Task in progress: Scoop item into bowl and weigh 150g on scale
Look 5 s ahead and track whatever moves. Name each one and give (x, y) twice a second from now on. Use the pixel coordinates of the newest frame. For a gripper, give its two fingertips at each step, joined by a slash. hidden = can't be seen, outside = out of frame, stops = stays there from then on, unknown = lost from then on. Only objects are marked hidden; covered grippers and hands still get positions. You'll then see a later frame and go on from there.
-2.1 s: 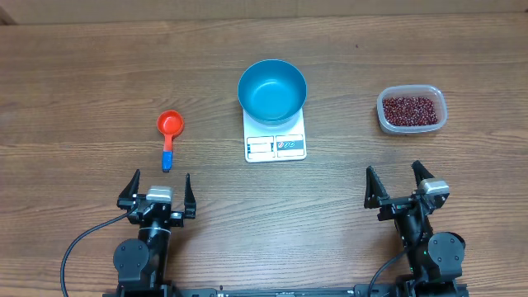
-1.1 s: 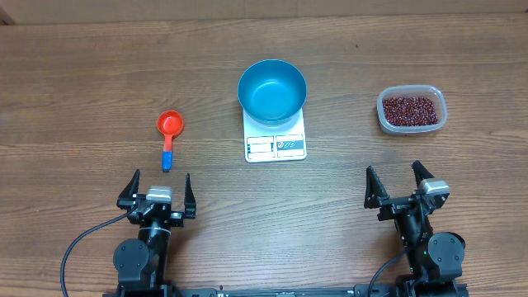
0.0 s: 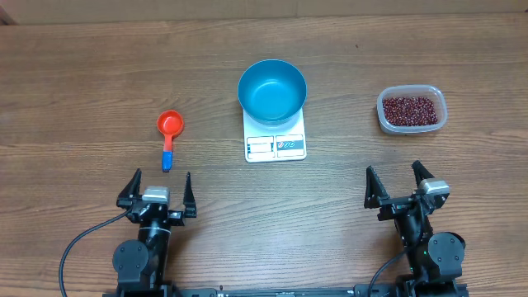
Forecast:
orange scoop with blue handle: (169, 136) (169, 136) (169, 136) (169, 136) (169, 136) (169, 136) (161, 130) (159, 130) (158, 119) (203, 132) (234, 128)
robot's left gripper: (142, 171)/(188, 174) (132, 155)/(181, 158) (132, 120)/(176, 119) (140, 115)/(173, 113) (142, 128)/(170, 128) (147, 125)/(170, 125) (161, 118)/(164, 118) (149, 119)/(149, 119) (149, 122)/(149, 122) (198, 137)/(198, 137) (221, 131)/(221, 131)
robot's right gripper: (371, 168)/(413, 163) (371, 168)/(413, 163) (371, 168)/(413, 163) (371, 168)/(413, 163) (371, 168)/(413, 163) (371, 168)/(413, 163) (371, 168)/(413, 163) (371, 168)/(413, 163) (371, 168)/(413, 163) (371, 168)/(413, 162) (350, 180)/(384, 166)

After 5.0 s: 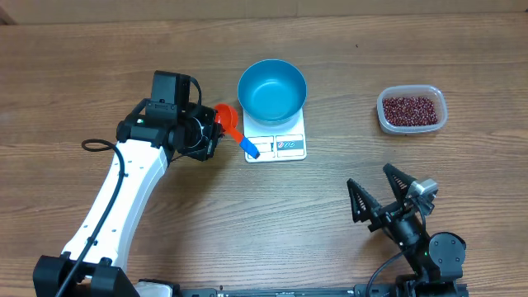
orange scoop with blue handle: (234, 128) (237, 124) (242, 122) (250, 124) (265, 131) (269, 133) (271, 133) (271, 133) (283, 136) (331, 138) (373, 138)
robot's left gripper: (221, 131)/(221, 131) (222, 128)/(222, 128) (229, 126)/(229, 125) (236, 129)/(236, 129) (251, 137)/(252, 137) (256, 138)/(256, 138) (256, 138)/(256, 137) (256, 138)/(256, 137) (247, 156)/(254, 123) (221, 130)/(244, 106) (264, 135)/(267, 135)
robot's right gripper: (350, 180)/(384, 166) (342, 184)/(368, 169) (327, 145)/(344, 134) (279, 143)/(290, 141) (264, 144)/(273, 143) (270, 139)/(275, 139) (273, 139)/(277, 139) (274, 138)/(274, 138) (278, 142)/(278, 142) (310, 141)/(310, 141) (384, 137)/(384, 137)

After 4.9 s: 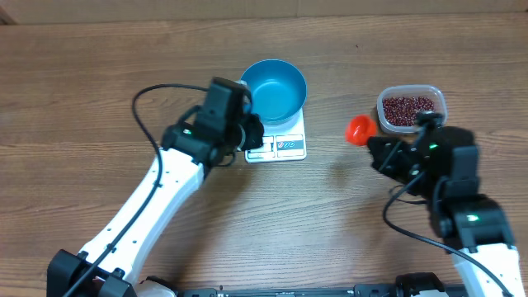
orange scoop with blue handle: (370, 139) (387, 134) (398, 131) (398, 131) (398, 131) (398, 131) (398, 131) (397, 134) (397, 138) (396, 144) (393, 149)
robot's left gripper: (251, 131)/(262, 130) (283, 142)/(283, 142) (282, 143)/(282, 143) (281, 139)/(281, 140) (280, 142)/(280, 142) (281, 142)/(281, 142) (282, 142)/(282, 142) (281, 143)/(281, 143) (287, 125)/(287, 125) (259, 142)/(259, 142) (243, 154)/(244, 154)
robot's right gripper: (370, 142)/(370, 142) (397, 135)/(397, 135) (397, 136)/(397, 136) (397, 136)/(397, 136) (397, 136)/(397, 136) (397, 136)/(397, 136) (397, 136)/(397, 136) (397, 137)/(397, 137) (397, 141)/(397, 141) (395, 147)/(395, 147) (392, 155)/(392, 155)

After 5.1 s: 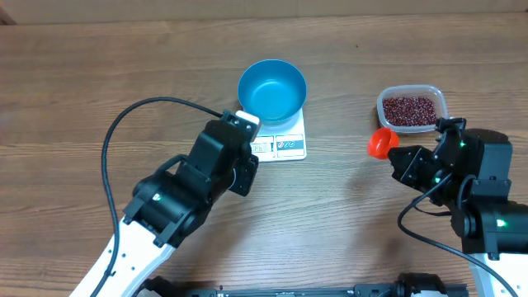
orange scoop with blue handle: (393, 150) (401, 134) stops
robot's left gripper: (243, 150)/(243, 150) (244, 148)/(244, 148) (248, 152)/(249, 153) (251, 153)/(251, 153) (226, 147)/(226, 147) (232, 170)/(232, 170) (235, 168)/(235, 168) (238, 167)/(238, 167) (232, 166)/(246, 175) (223, 159)/(255, 181) (224, 156)/(256, 179)
robot's right gripper: (392, 153)/(392, 153) (400, 139)/(400, 139) stops

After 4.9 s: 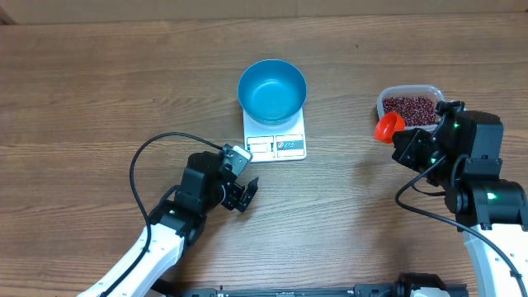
orange scoop with blue handle: (398, 135) (398, 135) (401, 130) (417, 103) (434, 83) (454, 88) (432, 103) (423, 108) (417, 110) stops
robot's right gripper: (396, 138)/(396, 138) (396, 138)/(396, 138) (396, 138)/(396, 138) (421, 105)/(421, 105) (436, 83)/(436, 83) (453, 88)/(453, 88) (431, 107)/(431, 107) (415, 112)/(415, 112) (406, 119)/(406, 119) (402, 120)/(402, 120) (408, 116)/(408, 116)

